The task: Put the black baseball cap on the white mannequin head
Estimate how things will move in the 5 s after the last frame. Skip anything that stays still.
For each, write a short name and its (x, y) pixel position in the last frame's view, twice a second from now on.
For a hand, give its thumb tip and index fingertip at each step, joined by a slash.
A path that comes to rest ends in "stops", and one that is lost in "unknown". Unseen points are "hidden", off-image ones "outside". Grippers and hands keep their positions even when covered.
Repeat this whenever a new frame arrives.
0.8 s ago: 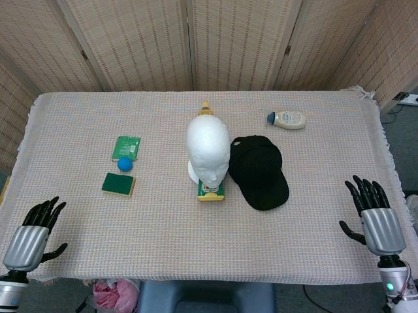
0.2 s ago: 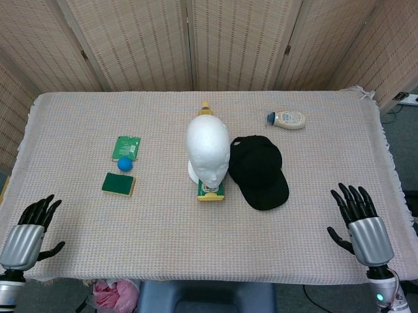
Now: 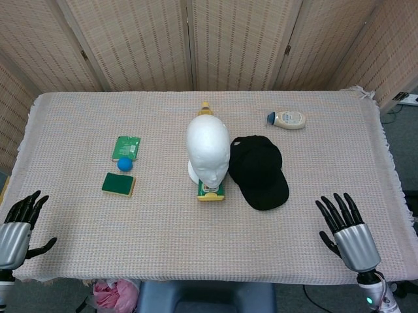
black baseball cap: (259, 171) (259, 171) (259, 171) (259, 171) (259, 171) (258, 169) (258, 162) (281, 139) (276, 124) (239, 118) (221, 124)
left robot hand: (56, 239)/(48, 196) (48, 240)/(37, 197) (39, 242)/(24, 199) (31, 244)/(11, 201) (26, 245)/(5, 202) (23, 245)/(2, 203) (19, 246)/(0, 204) (19, 248)/(0, 206) (21, 248)/(0, 206) (21, 250)/(0, 208) (19, 252)/(0, 210)
right robot hand: (320, 231)/(317, 201) (303, 226)/(297, 200) (286, 220)/(279, 198) (274, 212)/(270, 191) (271, 206)/(268, 187) (270, 202)/(267, 184) (274, 193)/(273, 178) (297, 176)/(295, 162) (292, 168)/(289, 155) (257, 166)/(252, 152) (232, 172)/(226, 158)

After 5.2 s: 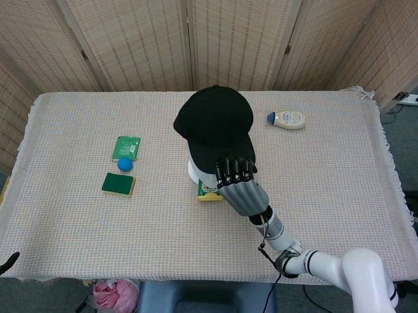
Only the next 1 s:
black baseball cap: (216, 127) (213, 145) (212, 152)
right robot hand: (224, 175)/(217, 161) (216, 188)/(210, 177) (216, 185)/(210, 162)

